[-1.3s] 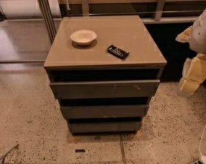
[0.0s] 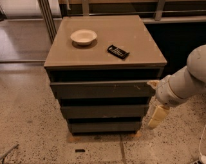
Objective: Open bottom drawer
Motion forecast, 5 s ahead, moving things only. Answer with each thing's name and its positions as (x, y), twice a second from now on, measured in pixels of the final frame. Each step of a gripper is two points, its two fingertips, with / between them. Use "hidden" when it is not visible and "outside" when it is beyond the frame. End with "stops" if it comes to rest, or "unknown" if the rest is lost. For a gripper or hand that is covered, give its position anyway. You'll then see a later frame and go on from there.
white gripper with yellow fingers: (147, 83)/(150, 128) (142, 92)/(144, 135) (140, 101)/(142, 142) (133, 112)/(135, 149) (130, 122)/(130, 155) (129, 129)/(129, 160) (128, 131)/(128, 161) (127, 130)/(126, 160) (123, 128)/(122, 158) (122, 126)/(121, 154) (121, 123)/(121, 150)

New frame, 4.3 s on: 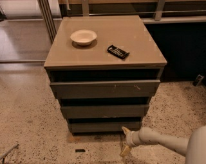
white gripper with yellow fingers: (122, 127)/(121, 156) (122, 124)/(121, 152) (121, 122)/(121, 149) (121, 120)/(121, 146) (120, 118)/(121, 143) (121, 118)/(122, 143) (122, 119)/(122, 143) (122, 119)/(123, 143) (123, 120)/(123, 144) (124, 121)/(124, 145) (124, 124)/(124, 148)

